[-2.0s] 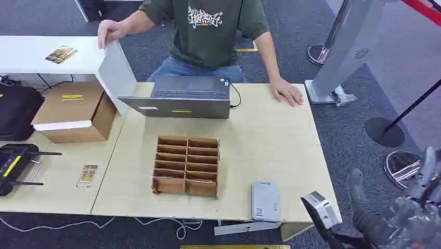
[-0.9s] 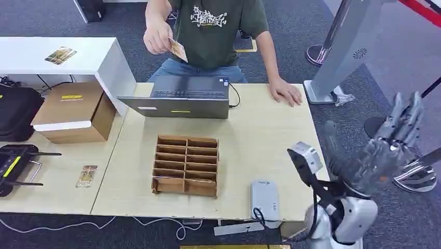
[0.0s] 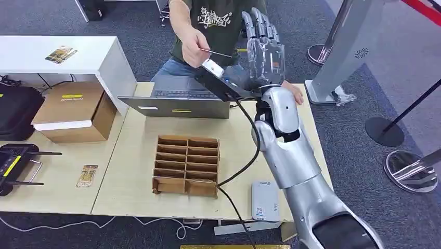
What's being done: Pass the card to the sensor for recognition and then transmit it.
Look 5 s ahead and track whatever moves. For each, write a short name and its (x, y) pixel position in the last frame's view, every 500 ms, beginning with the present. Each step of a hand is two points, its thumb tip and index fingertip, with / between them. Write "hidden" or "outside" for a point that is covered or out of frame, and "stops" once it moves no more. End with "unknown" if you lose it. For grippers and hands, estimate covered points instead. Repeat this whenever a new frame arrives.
gold printed card: (216, 53) (215, 63) (216, 62) (218, 56) (220, 50) (218, 53) (209, 68) (208, 73) (240, 83) (283, 105) (308, 133)
five-fingered robot hand: (222, 70)/(245, 13) (214, 68)/(231, 12) (218, 66)/(229, 12) (219, 60)/(229, 21) (221, 54)/(228, 30) (220, 55)/(227, 43) (215, 67)/(225, 61) (215, 71)/(225, 65) (246, 82)/(253, 77) (289, 105)/(296, 99) (314, 135)/(321, 128)
human hand on the left: (207, 50)/(202, 61) (206, 58)/(198, 63) (209, 58)/(201, 65) (189, 62)/(182, 66) (169, 65)/(163, 67) (158, 70)/(152, 72) (163, 77)/(155, 80) (159, 82)/(153, 86) (154, 84)/(149, 87) (153, 83)/(145, 86) (155, 82)/(146, 85)

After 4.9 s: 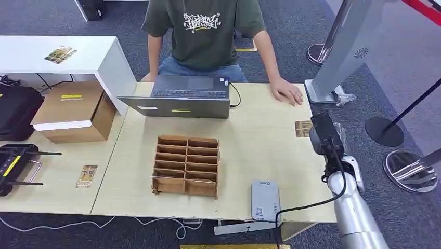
gold printed card: (308, 129) (309, 152) (305, 171) (299, 184) (288, 200) (285, 206) (280, 207) (278, 204) (290, 187) (303, 172) (318, 161)
five-fingered robot hand: (314, 129)/(320, 123) (314, 155)/(321, 148) (309, 174)/(318, 166) (303, 188)/(312, 180) (292, 203)/(301, 195) (289, 208)/(298, 202) (285, 208)/(294, 203) (283, 205)/(292, 200) (296, 189)/(304, 183) (307, 175)/(315, 169) (319, 166)/(324, 160)
human hand on the left: (154, 83)/(145, 85) (156, 80)/(151, 85) (154, 82)/(149, 86) (154, 82)/(149, 86) (154, 82)/(149, 86) (154, 82)/(149, 86) (154, 82)/(149, 86) (154, 82)/(149, 86) (157, 79)/(151, 85) (170, 73)/(165, 79) (181, 66)/(180, 73)

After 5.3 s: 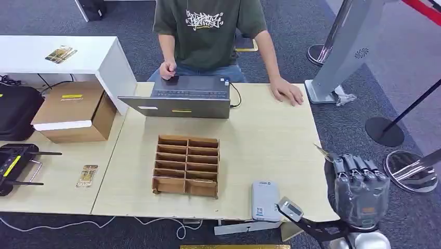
gold printed card: (327, 154) (335, 152) (320, 128) (285, 90) (239, 74) (202, 62) (204, 62) (185, 43) (143, 37) (94, 45) (94, 45)
five-fingered robot hand: (329, 161)/(331, 155) (337, 159)/(343, 153) (321, 133)/(330, 128) (287, 93)/(296, 88) (241, 78)/(244, 70) (205, 66)/(202, 56) (206, 67)/(205, 56) (208, 71)/(202, 41) (208, 76)/(201, 32) (208, 79)/(204, 31) (209, 73)/(212, 22)
human hand on the left: (172, 68)/(173, 74) (173, 68)/(174, 75) (171, 66)/(172, 72) (172, 61)/(173, 68) (185, 58)/(186, 66) (194, 57)/(196, 65) (197, 58)/(199, 65) (175, 38)/(179, 46) (135, 29)/(136, 34) (95, 36)/(90, 34) (159, 73)/(143, 77)

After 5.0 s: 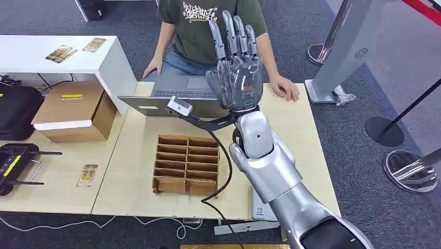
five-fingered robot hand: (209, 73)/(212, 22) (219, 83)/(233, 35) (245, 116)/(269, 75) (263, 143)/(290, 107) (279, 167)/(308, 134) (287, 177)/(317, 144) (290, 188)/(321, 155) (285, 195)/(315, 162) (279, 202)/(306, 169) (267, 202)/(290, 168) (249, 202)/(264, 167)
human hand on the left: (159, 73)/(143, 77) (152, 78)/(143, 80) (159, 78)/(153, 83) stops
human hand on the right: (283, 96)/(288, 100) (283, 96)/(287, 99) (287, 102)/(303, 104) stops

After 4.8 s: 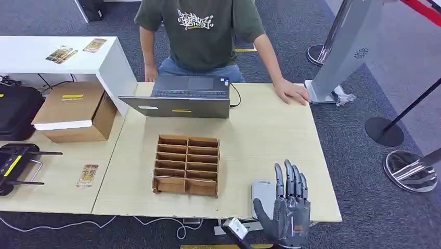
five-fingered robot hand: (256, 200)/(277, 164) (234, 206)/(239, 171) (220, 217)/(212, 182) (214, 218)/(202, 184) (200, 204)/(187, 169) (192, 201)/(180, 163) (189, 200)/(179, 161) (187, 200)/(178, 160) (185, 199)/(177, 159) (187, 196)/(179, 157) (189, 193)/(182, 154)

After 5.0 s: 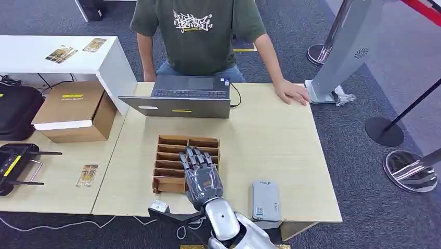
five-fingered robot hand: (189, 193)/(181, 154) (198, 196)/(192, 158) (206, 199)/(202, 162) (211, 198)/(208, 161) (210, 196)/(209, 157) (207, 195)/(205, 155) (205, 195)/(202, 155) (206, 195)/(205, 155) stops
human hand on the left: (155, 82)/(150, 87) (155, 81)/(149, 86) (155, 81)/(149, 85) (156, 80)/(150, 85) (156, 80)/(150, 85) (156, 80)/(150, 85) (156, 80)/(150, 85) (170, 30)/(171, 39) (189, 0)/(196, 0) stops

